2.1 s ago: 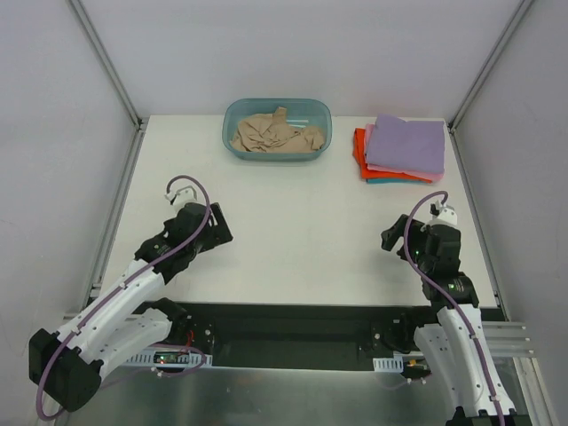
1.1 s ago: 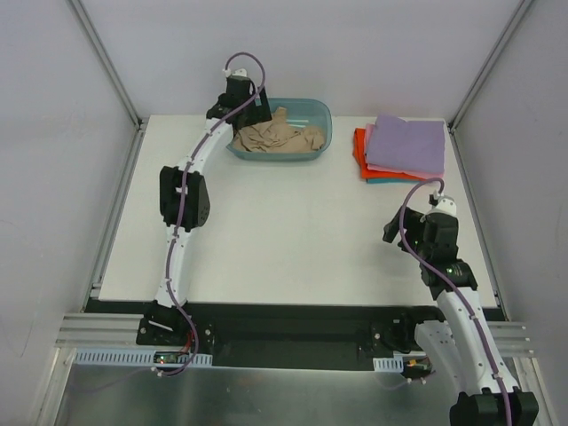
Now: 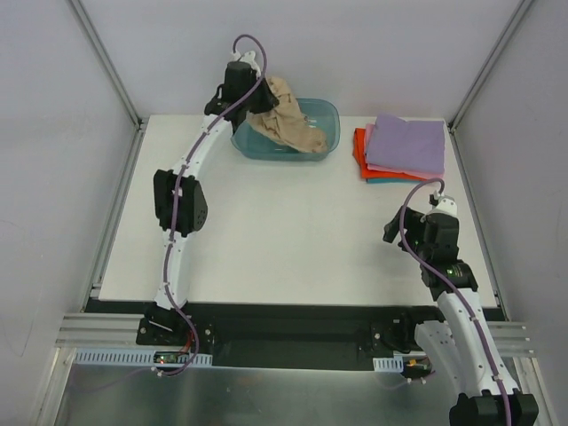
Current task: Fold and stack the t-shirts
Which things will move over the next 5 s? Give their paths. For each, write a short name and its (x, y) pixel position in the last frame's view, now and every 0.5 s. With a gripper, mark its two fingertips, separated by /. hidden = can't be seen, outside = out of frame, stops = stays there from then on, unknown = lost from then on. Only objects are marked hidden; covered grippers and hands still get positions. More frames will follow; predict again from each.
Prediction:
tan t-shirt: (286, 120) (307, 128) (308, 191) (304, 222) (312, 229) (312, 229) (312, 229) (312, 228) (312, 226) (308, 239) (305, 252)
robot's left gripper: (278, 101)/(279, 100) (312, 73)/(313, 74) (305, 137)/(306, 138) (338, 211)/(356, 217) (255, 230)/(285, 231) (233, 281)/(254, 276) (259, 281)/(260, 280) (250, 269)/(251, 269) (241, 245)/(241, 245) (169, 164)/(170, 163) (77, 160)/(78, 160)
robot's right gripper: (387, 226)/(415, 236) (391, 224)/(419, 234) (391, 229)/(420, 239) (392, 233)/(420, 243) (389, 235)/(418, 245) (386, 234)/(414, 244) (383, 235)/(411, 244) (375, 237)/(391, 244) (382, 222)/(382, 222) (449, 163)/(449, 163) (496, 192)/(496, 192)

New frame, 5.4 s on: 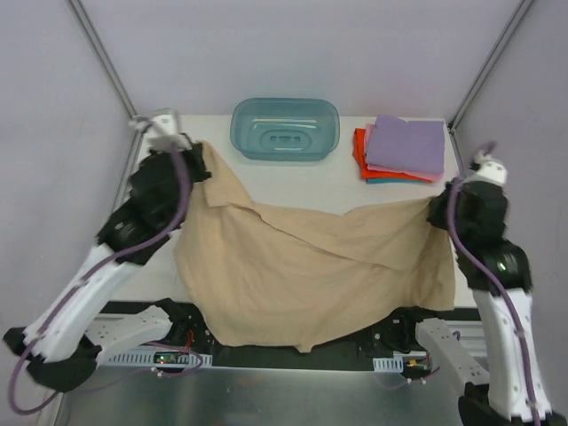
tan t-shirt: (302, 262) (305, 269) (307, 273) (307, 273) (307, 273) (308, 268) (299, 234) (297, 235) (265, 236) (296, 243) (298, 236)
robot's left gripper: (197, 145)/(198, 145) (224, 200)/(224, 200) (226, 210)/(227, 210) (228, 216)/(228, 216) (227, 215)/(227, 215) (223, 205)/(223, 205) (157, 129)/(158, 129) (30, 148)/(31, 148) (138, 53)/(139, 53) (223, 132)/(224, 133) (230, 147)/(230, 147)
robot's right gripper: (433, 200)/(434, 200) (389, 229)/(411, 237) (377, 258)/(391, 264) (377, 268)/(389, 274) (377, 271)/(382, 273) (387, 243)/(387, 243) (471, 185)/(471, 185) (532, 211)/(532, 211) (467, 174)/(467, 174) (405, 176)/(405, 176) (395, 176)/(395, 176)

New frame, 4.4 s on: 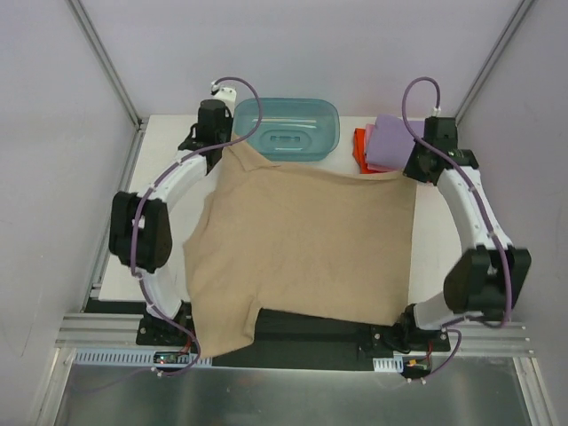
robot's left gripper: (221, 128)/(222, 128) (230, 143)/(231, 143) (222, 158)/(222, 158) (221, 188)/(222, 188) (219, 218)/(219, 218) (221, 227)/(222, 227) (230, 193)/(231, 192) (235, 193)/(235, 193) (236, 196)/(236, 195) (236, 198)/(236, 198) (232, 203)/(233, 202)
robot's right gripper: (410, 174)/(410, 174) (395, 176)/(395, 176) (403, 172)/(403, 172) (408, 173)/(408, 173) (409, 179)/(409, 179) (400, 196)/(421, 200) (333, 199)/(353, 197) (255, 219)/(265, 217) (247, 217)/(256, 216) (255, 215)/(255, 215) (261, 214)/(261, 214)

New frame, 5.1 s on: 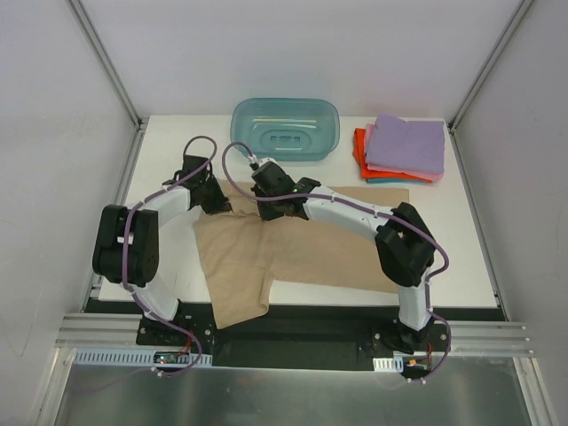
tan t-shirt: (299, 242) (299, 242) (299, 243) (299, 243) (297, 240) (292, 232) stops
robot's left gripper: (231, 207)/(231, 207) (226, 233)/(226, 233) (210, 246)/(232, 230) (220, 220)/(246, 206) (223, 211)/(246, 197) (220, 201)/(243, 186) (213, 192)/(237, 179) (203, 195)/(229, 180) (210, 260)/(238, 247) (204, 308)/(222, 297) (219, 301)/(219, 300)
robot's right gripper: (263, 215)/(263, 215) (271, 235)/(271, 235) (265, 250)/(285, 241) (315, 215)/(343, 214) (356, 212)/(381, 221) (357, 205)/(382, 214) (359, 200)/(383, 210) (372, 201)/(398, 212) (380, 218)/(407, 231) (384, 225)/(411, 238) (387, 226)/(415, 240)

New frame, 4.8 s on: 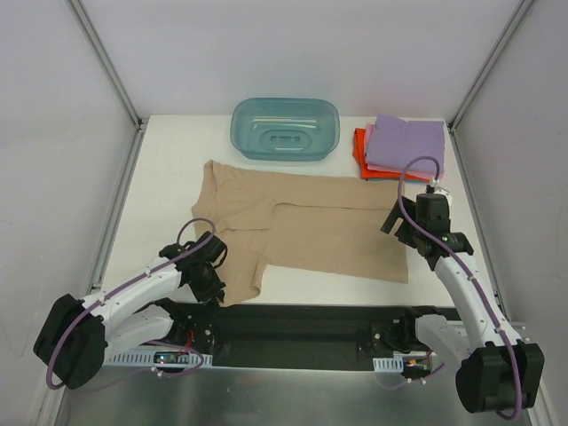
tan t-shirt: (292, 229) (293, 228) (295, 225) (295, 225) (297, 220) (299, 212) (299, 206) (299, 205) (299, 205) (297, 206) (259, 227)
robot's left gripper: (217, 301)/(220, 300) (220, 291)/(221, 291) (223, 272)/(224, 272) (224, 267)/(225, 266) (231, 244)/(231, 243) (228, 208)/(229, 208) (226, 181)/(227, 181) (215, 172)/(230, 166) (219, 188)/(244, 175) (227, 205)/(250, 191) (202, 190)/(222, 172)
robot's right gripper: (386, 225)/(413, 238) (390, 244)/(417, 261) (389, 275)/(406, 289) (398, 273)/(401, 275) (398, 261)/(398, 261) (398, 233)/(398, 233) (402, 219)/(402, 219) (399, 214)/(404, 216) (378, 196)/(405, 208) (336, 206)/(361, 214) (280, 278)/(304, 274)

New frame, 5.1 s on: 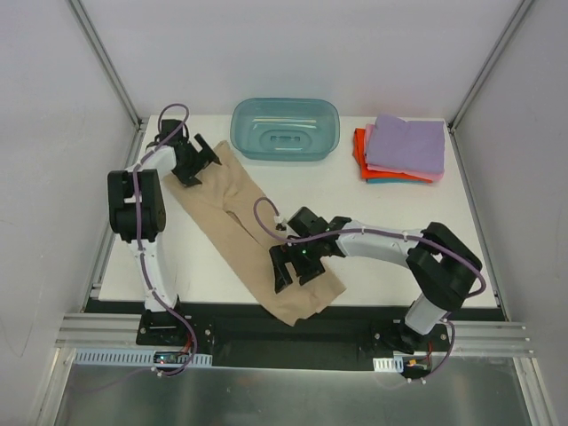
tan t-shirt: (250, 233) (243, 223) (243, 223) (243, 223) (243, 223) (243, 222) (240, 217) (230, 201) (228, 194) stops
robot's left gripper: (201, 181)/(220, 163) (202, 160)/(221, 143) (231, 203)/(260, 195) (250, 310)/(276, 311) (255, 318)/(268, 317) (260, 317)/(261, 317) (261, 298)/(261, 298) (233, 252)/(233, 252) (211, 227)/(212, 226) (206, 212)/(207, 212) (199, 211)/(226, 198)
robot's right gripper: (277, 290)/(300, 283) (292, 257)/(314, 249) (311, 266)/(335, 264) (312, 274)/(336, 275) (311, 282)/(332, 280) (314, 285)/(316, 285) (309, 272)/(309, 272) (281, 224)/(281, 224) (268, 195)/(268, 195) (262, 185)/(265, 185) (254, 194)/(277, 190)

